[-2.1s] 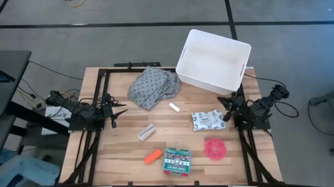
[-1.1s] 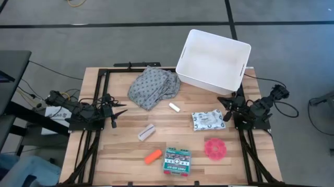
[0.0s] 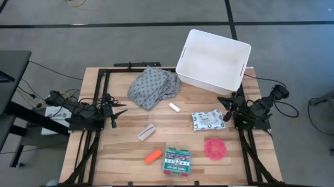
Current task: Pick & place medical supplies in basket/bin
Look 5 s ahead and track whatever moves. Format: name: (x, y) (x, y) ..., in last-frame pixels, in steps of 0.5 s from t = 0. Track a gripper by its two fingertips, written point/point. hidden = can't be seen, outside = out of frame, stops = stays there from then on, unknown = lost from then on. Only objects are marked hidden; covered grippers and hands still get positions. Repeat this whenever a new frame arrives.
robot's left gripper: (127, 106)/(128, 110) (127, 106)/(128, 110) (127, 106)/(128, 110) (127, 106)/(128, 110) (127, 106)/(128, 110) (128, 111)/(129, 116) (127, 118)/(126, 122) (130, 114)/(129, 117) (130, 110)/(129, 113) (141, 114)/(141, 118) (152, 117)/(153, 121)

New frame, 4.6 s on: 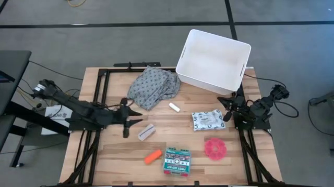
wrapped bandage packet: (147, 132) (147, 132) (147, 132) (147, 132) (147, 132) (147, 132) (152, 127) (179, 95) (195, 56) (198, 55) hidden
robot's left gripper: (143, 115)/(144, 119) (154, 118)/(155, 123) (158, 119)/(159, 123) (159, 123)/(160, 130) (151, 122)/(154, 131) (144, 130)/(148, 137) (146, 131)/(149, 135) (179, 88)/(181, 91) (196, 58)/(198, 60) (197, 58)/(202, 63) (197, 51)/(202, 57)

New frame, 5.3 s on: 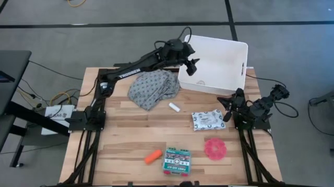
robot's left gripper: (195, 52)/(199, 58) (187, 55)/(190, 63) (168, 69)/(171, 77) (166, 83)/(168, 92) (151, 84)/(156, 92) (145, 85)/(150, 93) (145, 87)/(150, 95) stops
robot's right gripper: (217, 98)/(217, 98) (217, 98)/(217, 98) (216, 101)/(216, 101) (220, 101)/(220, 101) (213, 103)/(213, 102) (193, 110)/(193, 106) (174, 113)/(176, 108) (166, 109)/(169, 104) (169, 109)/(172, 106) stops

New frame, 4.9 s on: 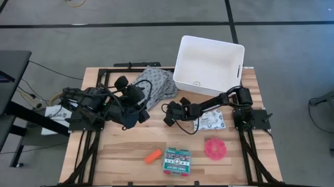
robot's right gripper: (170, 110)/(171, 108) (164, 111)/(166, 109) (173, 107)/(175, 105) (175, 107)/(177, 104) (174, 106)/(178, 103) (172, 107)/(177, 103) (172, 108)/(175, 106) (168, 113)/(168, 112) (185, 88)/(186, 86) (215, 69)/(217, 68) (210, 69)/(213, 66)

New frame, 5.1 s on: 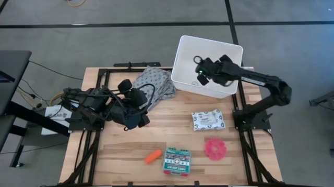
orange bandage roll: (153, 156) (153, 156) (153, 156) (153, 156) (153, 156) (153, 156) (153, 156) (153, 156) (153, 156) (154, 156) (161, 143)
robot's left gripper: (147, 94)/(151, 103) (147, 94)/(151, 103) (151, 109)/(153, 118) (159, 138)/(160, 146) (154, 152)/(155, 160) (154, 151)/(155, 159) (157, 146)/(157, 155) (144, 137)/(148, 143) (151, 154)/(153, 161) (151, 151)/(153, 158) (155, 147)/(156, 149)
robot's right gripper: (210, 68)/(214, 65) (210, 68)/(214, 63) (204, 71)/(208, 66) (207, 89)/(210, 84) (205, 94)/(209, 88) (203, 96)/(205, 90) (202, 97)/(204, 91) (201, 97)/(203, 91) (200, 97)/(202, 91) (199, 97)/(202, 91) (203, 98)/(206, 92)

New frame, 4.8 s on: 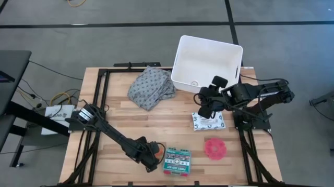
orange bandage roll: (154, 156) (173, 123) (183, 100) (193, 77) (193, 74) (189, 75) (180, 77) stops
robot's left gripper: (152, 150)/(153, 154) (171, 122)/(172, 124) (187, 76)/(189, 78) (190, 74)/(193, 78) (193, 65)/(197, 71) (182, 81)/(184, 88) (168, 94)/(169, 99) (170, 96)/(172, 101) (171, 102)/(172, 107) stops
robot's right gripper: (200, 97)/(203, 91) (204, 101)/(207, 95) (208, 108)/(210, 102) (208, 110)/(210, 104) (208, 111)/(211, 105) (205, 119)/(208, 113) (214, 129)/(216, 123) (217, 148)/(218, 143) (214, 153)/(216, 148) (214, 156)/(216, 151) (212, 157)/(215, 153)

